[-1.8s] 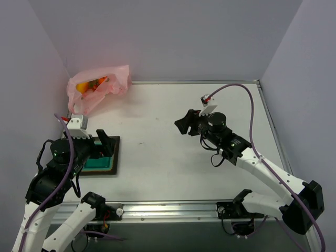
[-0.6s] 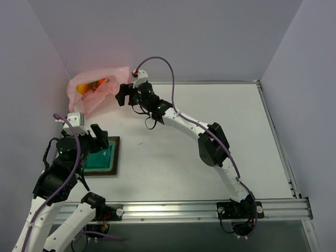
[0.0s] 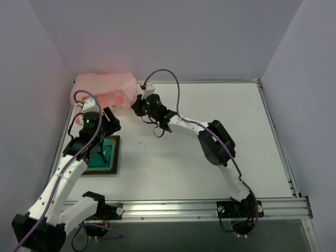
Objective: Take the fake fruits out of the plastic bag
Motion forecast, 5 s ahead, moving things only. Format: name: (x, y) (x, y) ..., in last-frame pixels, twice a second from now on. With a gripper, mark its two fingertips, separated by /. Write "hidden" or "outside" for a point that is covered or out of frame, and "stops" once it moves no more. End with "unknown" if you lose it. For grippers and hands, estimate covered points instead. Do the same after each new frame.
pink plastic bag: (103, 94) (113, 102) (120, 107) (120, 111) (121, 113) (120, 108) (119, 109) (117, 105) (117, 105) stops
fake yellow fruit: (86, 98) (95, 106) hidden hidden hidden hidden hidden (102, 107) hidden hidden (101, 100)
left gripper: (107, 108)/(119, 125) (112, 110)/(120, 121) (113, 109)/(120, 118) (113, 106)/(120, 114) (115, 106)/(122, 113) (113, 100)/(121, 106) (113, 105)/(120, 112) (117, 108)/(125, 115) (117, 104)/(125, 111) (117, 101)/(125, 106) (113, 100)/(121, 106)
right gripper: (132, 106)/(133, 108) (134, 112)/(135, 114) (140, 123)/(141, 125) (143, 128)/(144, 130) (143, 128)/(144, 130) (138, 124)/(139, 126) (135, 126)/(136, 127) (134, 118)/(135, 119) (134, 120)/(135, 122) (134, 123)/(135, 125) (138, 126)/(139, 128)

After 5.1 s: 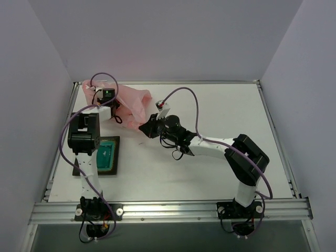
pink plastic bag: (120, 103) (119, 104) (118, 102) (118, 102) (117, 104) (116, 106) (115, 110) (119, 111) (128, 109) (137, 109) (143, 111)
fake red berry cluster: hidden hidden (120, 109) (107, 121) (101, 146) (100, 156) stops
fake yellow fruit: (101, 100) hidden (104, 98) (105, 99) (104, 99) (104, 101) (104, 104) hidden hidden hidden (134, 101)
left gripper: (112, 100)/(120, 106) (116, 104)/(121, 109) (117, 108)/(121, 114) (101, 121)/(106, 126) (97, 142)/(102, 147) (89, 136)/(104, 146) (98, 124)/(113, 138) (119, 109)/(128, 119) (127, 99)/(135, 107) (134, 100)/(140, 108) (136, 104)/(142, 113)
right gripper: (139, 127)/(140, 129) (138, 130)/(139, 132) (133, 126)/(134, 127) (136, 122)/(137, 123) (138, 122)/(140, 124) (139, 123)/(140, 125) (138, 127)/(139, 129) (142, 130)/(143, 131) (141, 131)/(142, 132) (138, 137)/(139, 138) (160, 138)/(161, 139)

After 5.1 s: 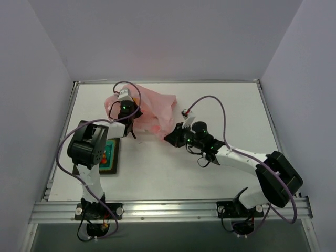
pink plastic bag: (144, 111) (151, 115) (152, 116) (150, 116) (150, 115) (151, 118) (151, 121) (152, 124) (156, 126) (158, 126) (160, 126)
fake orange: hidden (145, 113) hidden (145, 112) hidden hidden hidden hidden (153, 106) (154, 107) (155, 108)
fake yellow fruit: (134, 101) (135, 107) hidden hidden hidden hidden (142, 100) (145, 102) (150, 102) stops
left gripper: (136, 105)/(142, 113) (137, 107)/(144, 120) (145, 102)/(152, 115) (141, 101)/(148, 112) (142, 107)/(148, 116) (139, 109)/(145, 120) (136, 112)/(141, 124) (136, 112)/(140, 125) (137, 111)/(144, 125) stops
right gripper: (164, 138)/(165, 139) (176, 134)/(184, 144) (170, 108)/(177, 121) (157, 100)/(164, 117) (166, 104)/(168, 107) (170, 107)/(171, 109) (174, 109)/(175, 111) (167, 97)/(169, 99) (172, 100)/(174, 103) (172, 101)/(175, 108) (153, 121)/(158, 138)

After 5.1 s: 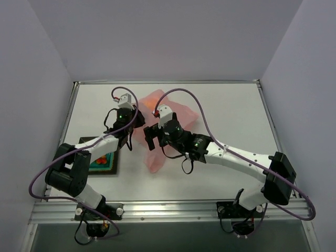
pink plastic bag: (161, 126) (162, 125) (159, 120) (160, 119) (162, 120) (163, 119) (166, 118) (163, 117) (160, 117) (161, 120) (162, 124)
fake orange: (155, 108) (156, 109) (151, 114) (152, 117) (155, 119) hidden (144, 114) (128, 120) hidden hidden hidden
fake yellow fruit: (150, 103) (152, 104) (157, 101) (159, 101) (160, 101) (162, 101) (159, 103) (156, 106) (154, 106) (157, 106) (160, 106)
left gripper: (139, 110)/(145, 123) (139, 110)/(145, 122) (144, 112)/(152, 124) (150, 108)/(156, 121) (156, 104)/(160, 118) (153, 107)/(160, 117) (144, 109)/(151, 123) (118, 121)/(130, 131) (102, 139)/(114, 145) (122, 132)/(132, 140) (142, 125)/(150, 135)
right gripper: (145, 130)/(151, 150) (147, 138)/(151, 146) (159, 123)/(161, 126) (164, 123)/(166, 125) (167, 125)/(169, 128) (168, 126)/(169, 128) (170, 123)/(171, 126) (171, 122)/(173, 125) (170, 124)/(172, 126) (172, 129)/(173, 131) (173, 134)/(174, 136)

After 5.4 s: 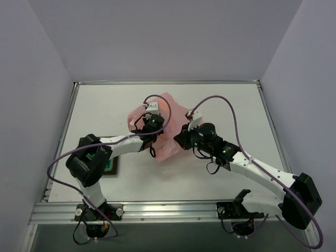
pink plastic bag: (163, 126) (164, 125) (166, 122) (169, 125) (171, 125) (170, 126) (169, 127) (169, 130) (165, 132) (162, 130) (166, 132)
fake yellow fruit: (162, 106) (163, 104) (172, 101) (166, 102) (167, 102) (165, 104) (161, 113) hidden hidden hidden hidden
left gripper: (157, 120)/(163, 132) (158, 111)/(164, 121) (154, 107)/(160, 116) (148, 110)/(155, 126) (150, 108)/(156, 124) (147, 115)/(153, 129) (142, 121)/(148, 134) (142, 122)/(147, 134) (143, 117)/(148, 129) (146, 112)/(151, 122) (143, 121)/(148, 131)
right gripper: (174, 138)/(175, 140) (177, 137)/(178, 139) (177, 138)/(178, 140) (177, 105)/(182, 115) (175, 102)/(180, 106) (171, 98)/(174, 100) (167, 96)/(168, 98) (170, 101)/(171, 103) (169, 107)/(170, 108) (166, 107)/(167, 109) (176, 107)/(177, 108)

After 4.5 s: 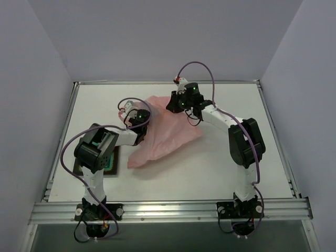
pink plastic bag: (162, 130) (166, 132) (172, 132) (171, 129) (170, 130) (170, 133) (166, 131) (168, 133) (175, 131) stops
fake yellow fruit: hidden hidden hidden hidden hidden hidden (152, 136) hidden (158, 138) (160, 138) (163, 140)
left gripper: (146, 112)/(151, 122) (143, 121)/(148, 131) (142, 117)/(146, 123) (143, 109)/(147, 127) (142, 115)/(147, 129) (144, 119)/(148, 130) (151, 111)/(156, 122) (153, 115)/(157, 124) (148, 118)/(156, 130) (149, 113)/(159, 128) (159, 118)/(164, 137)
right gripper: (166, 107)/(167, 109) (176, 107)/(177, 108) (178, 107)/(180, 109) (172, 103)/(173, 104) (168, 103)/(169, 105) (173, 107)/(174, 109) (168, 112)/(169, 113) (168, 112)/(170, 114) (178, 102)/(179, 104) stops

